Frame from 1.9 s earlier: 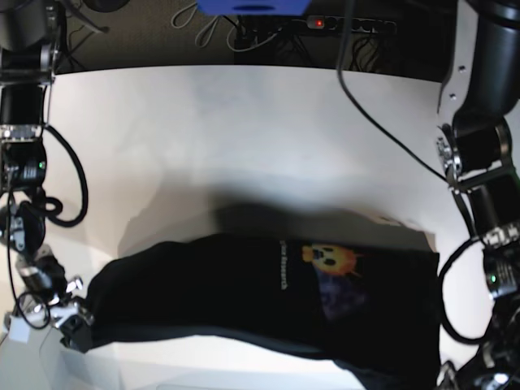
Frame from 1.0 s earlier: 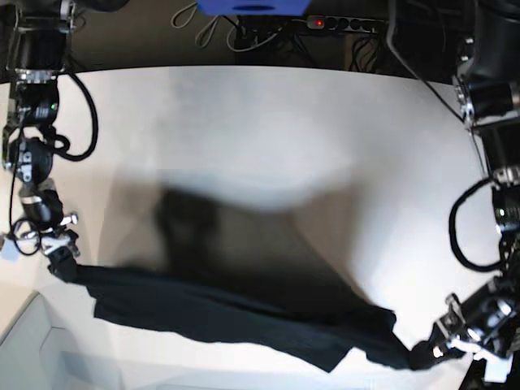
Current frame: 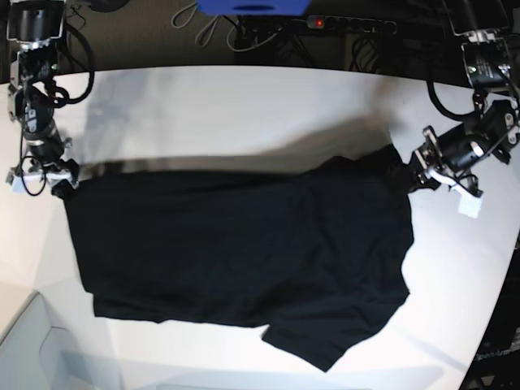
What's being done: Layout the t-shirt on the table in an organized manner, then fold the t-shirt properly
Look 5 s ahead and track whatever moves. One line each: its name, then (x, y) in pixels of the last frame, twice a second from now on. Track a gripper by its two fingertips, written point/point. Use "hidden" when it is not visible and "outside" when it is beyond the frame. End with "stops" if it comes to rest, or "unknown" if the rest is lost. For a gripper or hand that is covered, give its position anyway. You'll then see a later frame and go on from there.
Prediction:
black t-shirt: (252, 250) (250, 245) (249, 243) (249, 243) (249, 240) (242, 220) (238, 207) (238, 207) (230, 203) (213, 191) (204, 188)
robot's left gripper: (395, 190)/(392, 192) (395, 200)/(381, 204) (383, 270)/(365, 280) (377, 233)/(357, 237) (375, 201)/(365, 203) (321, 167)/(310, 166) (367, 242)/(358, 247) (368, 235)/(368, 235) (376, 179)/(375, 179) (308, 164)/(308, 164) (305, 235)/(305, 235)
robot's right gripper: (71, 202)/(65, 194) (43, 196)/(34, 183) (181, 184)/(167, 177) (238, 195)/(221, 191) (186, 216)/(171, 210) (152, 246)/(135, 239) (216, 187)/(211, 186) (254, 152)/(254, 152) (167, 173)/(167, 173) (150, 214)/(150, 214) (236, 124)/(235, 124)

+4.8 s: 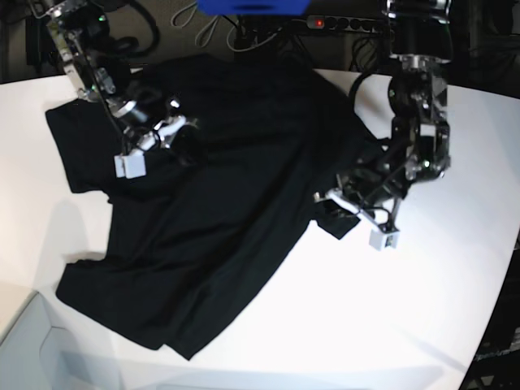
black t-shirt: (203, 184) (205, 193) (206, 201) (207, 208) (204, 211) (203, 211) (203, 216) (205, 229) (209, 250) stops
robot's left gripper: (329, 210)/(328, 210) (302, 212)/(302, 212) (362, 169)/(362, 169) (342, 159)/(342, 159) (339, 269)/(339, 269) (308, 277)/(308, 277) (316, 261)/(316, 261) (342, 238)/(341, 238) (381, 192)/(381, 192) (417, 199)/(417, 199) (456, 224)/(444, 237)
robot's right gripper: (197, 166)/(196, 166) (257, 101)/(256, 101) (204, 129)/(203, 129) (142, 170)/(142, 170) (210, 129)/(209, 130) (264, 90)/(264, 90) (236, 113)/(235, 113) (182, 168)/(181, 168) (146, 213)/(145, 213) (177, 212)/(177, 212) (178, 163)/(158, 165)

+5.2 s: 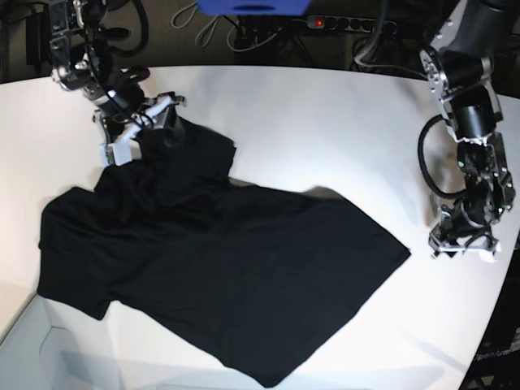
black t-shirt: (209, 251) (209, 251) (209, 251) (208, 251) (229, 239) (252, 225) (258, 221) (268, 213) (269, 209) (251, 222) (247, 215)
robot's left gripper: (445, 237)/(434, 251) (415, 249)/(398, 257) (406, 251)/(389, 259) (385, 254)/(384, 255) (408, 221)/(407, 221) (441, 197)/(440, 198) (439, 197)/(438, 198) (443, 182)/(442, 183) (452, 156)/(451, 156) (415, 149)/(414, 149) (428, 154)/(427, 155)
robot's right gripper: (180, 143)/(159, 145) (185, 127)/(164, 129) (186, 120)/(165, 122) (186, 115)/(165, 117) (194, 126)/(171, 127) (166, 128)/(145, 127) (170, 123)/(147, 122) (166, 124)/(160, 124) (124, 129)/(123, 129) (81, 180)/(80, 180) (99, 124)/(98, 124)

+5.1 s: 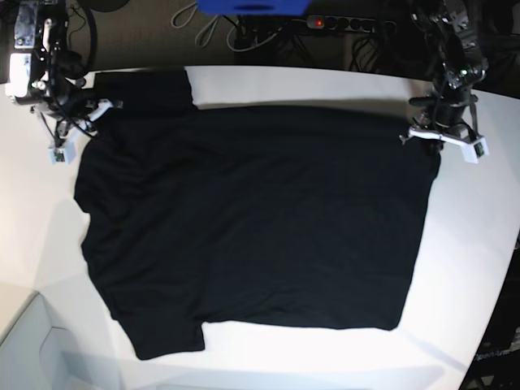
robot's left gripper: (429, 154)/(428, 155) (428, 151)/(427, 152) (448, 146)/(431, 155) (447, 142)/(430, 151) (448, 136)/(430, 143) (445, 124)/(428, 131) (429, 133)/(428, 133) (433, 136)/(432, 137) (457, 160)/(456, 160) (456, 171)/(455, 171) (453, 166)/(452, 167)
robot's right gripper: (99, 126)/(97, 126) (103, 121)/(95, 120) (87, 116)/(71, 114) (113, 104)/(91, 101) (110, 94)/(89, 90) (112, 91)/(93, 87) (104, 83)/(102, 83) (118, 89)/(116, 89) (92, 126)/(91, 126) (94, 121)/(93, 121) (126, 90)/(103, 88)

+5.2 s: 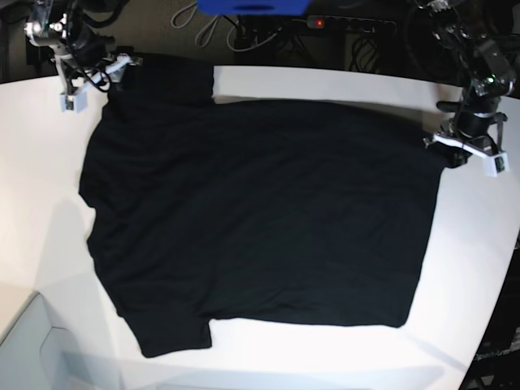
black t-shirt: (252, 206) (252, 207) (248, 208) (247, 218) (248, 228) (250, 237) (251, 245) stops
robot's left gripper: (453, 166)/(452, 167) (453, 162)/(452, 162) (455, 162)/(454, 162) (461, 173)/(460, 173) (457, 202)/(456, 202) (441, 223)/(440, 224) (434, 245)/(433, 245) (444, 239)/(424, 249) (455, 209)/(436, 221) (426, 210)/(417, 215) (425, 205)/(423, 205)
robot's right gripper: (129, 86)/(108, 83) (155, 81)/(148, 81) (113, 92)/(111, 92) (109, 130)/(107, 130) (108, 177)/(105, 177) (122, 205)/(120, 205) (119, 218)/(117, 218) (123, 211)/(108, 207) (90, 198)/(70, 190) (92, 185)/(71, 176) (88, 166)/(85, 165)

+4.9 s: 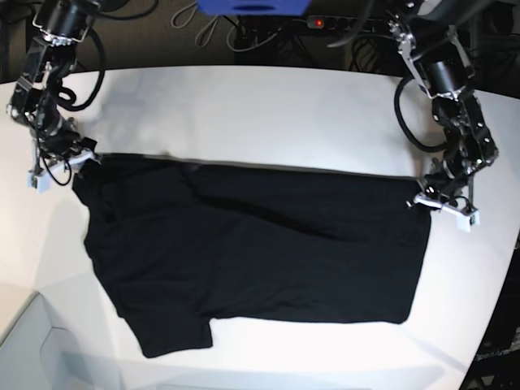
black t-shirt: (248, 245) (250, 240) (253, 234) (256, 221) (260, 196) (263, 171) stops
robot's left gripper: (422, 210)/(420, 211) (449, 213)/(447, 214) (455, 237)/(453, 237) (461, 156)/(460, 157) (447, 122)/(445, 122) (467, 108)/(448, 110) (492, 160)/(470, 165) (493, 236)/(469, 243) (480, 233)/(458, 240) (461, 241)/(440, 251) (439, 247)/(416, 255)
robot's right gripper: (93, 173)/(80, 167) (69, 195)/(66, 194) (66, 208)/(63, 208) (81, 139)/(78, 139) (97, 91)/(95, 91) (97, 94)/(75, 92) (82, 138)/(56, 134) (125, 235)/(101, 232) (134, 248)/(111, 247) (147, 241)/(136, 240) (146, 237)/(144, 237)

